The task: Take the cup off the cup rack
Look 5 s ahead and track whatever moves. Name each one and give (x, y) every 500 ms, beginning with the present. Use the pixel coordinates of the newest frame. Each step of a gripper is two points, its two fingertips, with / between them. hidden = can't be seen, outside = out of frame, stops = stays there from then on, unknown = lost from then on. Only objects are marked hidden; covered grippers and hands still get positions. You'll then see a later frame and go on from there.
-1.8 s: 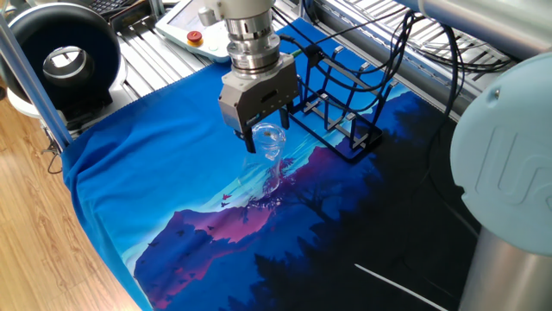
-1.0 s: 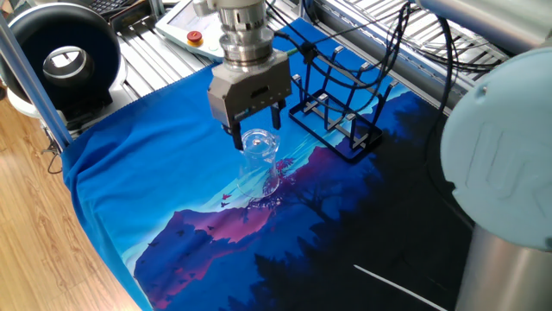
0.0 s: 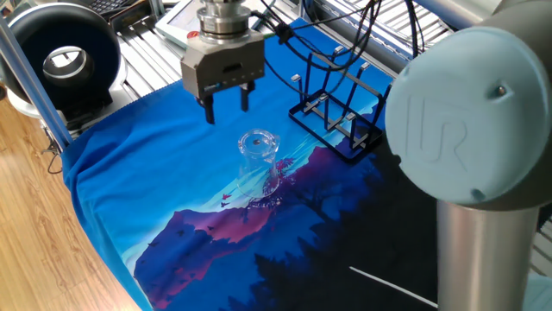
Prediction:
clear glass cup with handle: (259, 166) (259, 166) (259, 166) (265, 168) (305, 178) (339, 185) stops
gripper: (217, 123)/(246, 113) (205, 121)/(224, 117) (211, 137)/(231, 132) (234, 150)/(253, 143) (270, 160)/(285, 153) (281, 154)/(290, 149) (269, 121)/(278, 116) (266, 104)/(274, 99) (257, 100)/(264, 95) (231, 94)/(237, 88) (207, 85)/(213, 80)

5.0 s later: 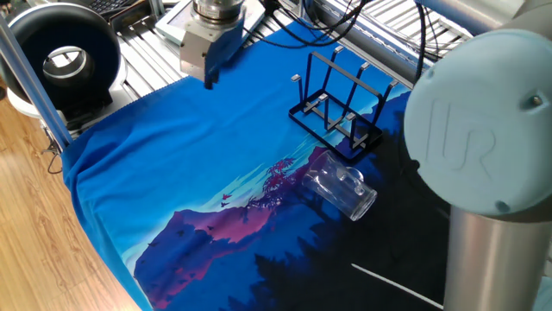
gripper: (210, 87)/(215, 81) (197, 74)/(202, 69) (208, 86)/(214, 80) (254, 125)/(264, 112) (291, 145)/(303, 132) (301, 144)/(308, 138) (277, 144)/(283, 138) (288, 150)/(300, 138) (310, 167)/(321, 154) (316, 174)/(325, 161) (306, 181)/(315, 167)

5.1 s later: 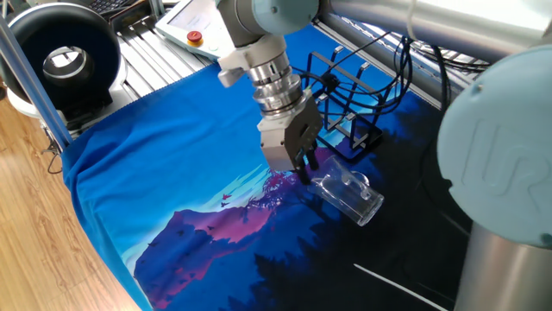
clear glass cup with handle: (348, 191) (352, 192) (360, 193) (369, 194) (368, 197) (363, 200) (363, 200) (364, 200) (367, 202) (372, 204) (377, 204)
gripper: (308, 183)/(317, 170) (324, 185)/(328, 179) (340, 180)/(345, 173) (358, 172)/(363, 165) (368, 168)/(372, 163) (367, 169)/(369, 167) (335, 177)/(341, 170) (324, 187)/(334, 172) (336, 190)/(341, 183) (348, 192)/(354, 185) (360, 187)/(366, 180)

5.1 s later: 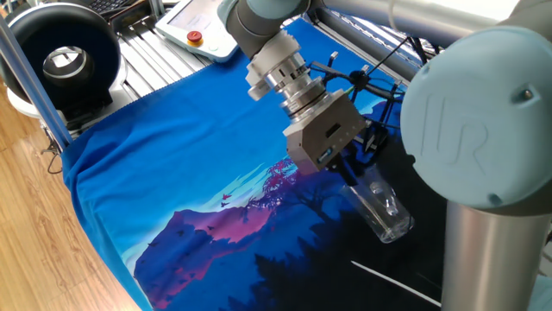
gripper: (365, 182)/(367, 180) (371, 178)/(373, 176) (378, 174)/(380, 172) (373, 167)/(376, 165) (348, 161)/(350, 159) (293, 153)/(300, 147) (278, 144)/(285, 138) (294, 150)/(301, 144) (298, 153)/(305, 147) (292, 150)/(298, 144) (299, 154)/(306, 148)

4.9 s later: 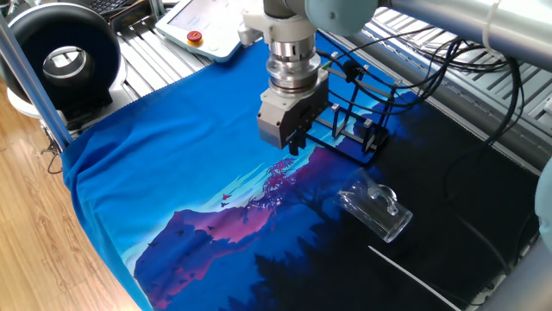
clear glass cup with handle: (375, 206) (375, 206) (375, 206) (375, 206) (375, 206) (375, 206) (375, 206) (377, 206) (386, 210) (398, 211) (404, 215)
gripper: (297, 154)/(303, 148) (303, 154)/(310, 148) (321, 153)/(327, 146) (331, 163)/(337, 157) (332, 171)/(339, 165) (322, 179)/(335, 167) (329, 187)/(340, 174) (338, 195)/(347, 181) (350, 197)/(358, 183) (372, 193)/(380, 179) (401, 190)/(405, 183)

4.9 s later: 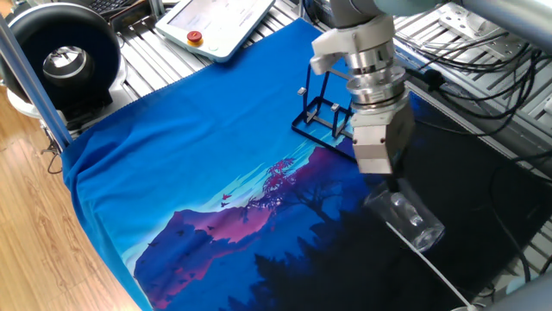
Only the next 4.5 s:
clear glass cup with handle: (405, 214) (397, 220) stops
gripper: (396, 189)/(400, 182) (414, 192)/(419, 185) (389, 182)/(394, 174) (363, 158)/(369, 151) (378, 146)/(380, 144) (363, 142)/(365, 140) (361, 143)/(362, 141) (322, 138)/(324, 136) (334, 146)/(336, 144) (364, 160)/(366, 158)

